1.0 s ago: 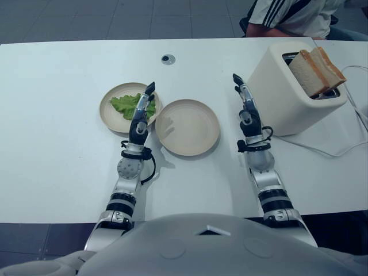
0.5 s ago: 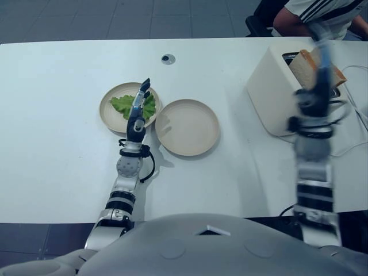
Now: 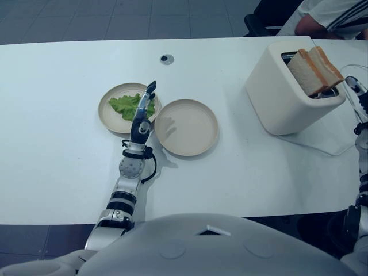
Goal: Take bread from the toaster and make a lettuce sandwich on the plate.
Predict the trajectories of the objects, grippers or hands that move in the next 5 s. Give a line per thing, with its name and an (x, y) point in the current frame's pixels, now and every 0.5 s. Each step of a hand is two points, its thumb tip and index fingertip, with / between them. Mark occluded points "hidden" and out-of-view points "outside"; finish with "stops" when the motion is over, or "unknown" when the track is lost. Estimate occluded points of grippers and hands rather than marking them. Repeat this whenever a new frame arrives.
white bread slice: (320, 73) (307, 72) (314, 74) (313, 72) (311, 41) (187, 128) (189, 136) (189, 136) (189, 134) (187, 135) (185, 136)
white bread slice: (305, 75) (293, 75) (297, 75) (296, 75) (297, 75) (298, 74) (298, 74) (298, 74) (298, 74) (298, 74) (301, 65)
green lettuce leaf: (132, 107) (132, 107) (132, 107) (132, 108) (133, 108) (133, 108) (135, 107) (136, 104) (180, 124) (191, 131) (191, 133)
round beige plate: (187, 127) (187, 127) (187, 127) (187, 127) (187, 127) (187, 128) (189, 137) (189, 137) (189, 135) (187, 134) (185, 135)
left robot hand: (144, 125)/(155, 82) (147, 126)/(157, 82) (149, 128)/(160, 84) (148, 131)/(159, 86) (139, 129)/(146, 83) (132, 101)/(112, 70) (143, 122)/(131, 97) (140, 102)/(136, 83) (181, 135)/(185, 105) (189, 145)/(191, 108) (183, 144)/(182, 102)
right robot hand: (347, 79)/(367, 56) (324, 83)/(350, 57) (345, 67)/(358, 54) (318, 74)/(335, 68) (332, 56)/(351, 42) (200, 116)/(202, 108) (216, 120)/(203, 90) (216, 120)/(206, 85) (219, 115)/(211, 77) (255, 104)/(263, 71) (299, 79)/(323, 58)

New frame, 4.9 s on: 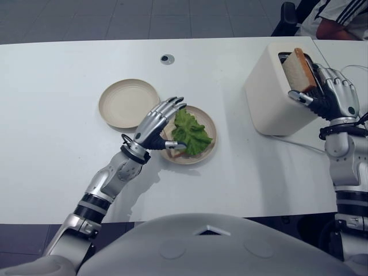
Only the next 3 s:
white bread slice: (186, 136) (183, 137) (184, 136) (186, 132) (187, 119) (189, 105) (190, 97)
white bread slice: (297, 74) (286, 54) (187, 119) (188, 121) (188, 110) (188, 99) (189, 93)
green lettuce leaf: (191, 133) (190, 133) (191, 132) (193, 126) (193, 115) (194, 103) (194, 96)
round beige plate: (185, 135) (185, 135) (185, 134) (187, 131) (189, 117) (190, 103) (191, 95)
left robot hand: (186, 146)/(186, 105) (168, 136)/(162, 88) (155, 140)/(145, 83) (192, 162)/(198, 138) (191, 150)/(195, 132) (189, 139)/(191, 126) (188, 132)/(189, 122)
right robot hand: (289, 94)/(315, 67) (303, 50)/(320, 43) (198, 105)/(201, 96) (194, 113)/(199, 102) (192, 118)/(196, 106) (191, 124)/(194, 109) (190, 128)/(193, 112)

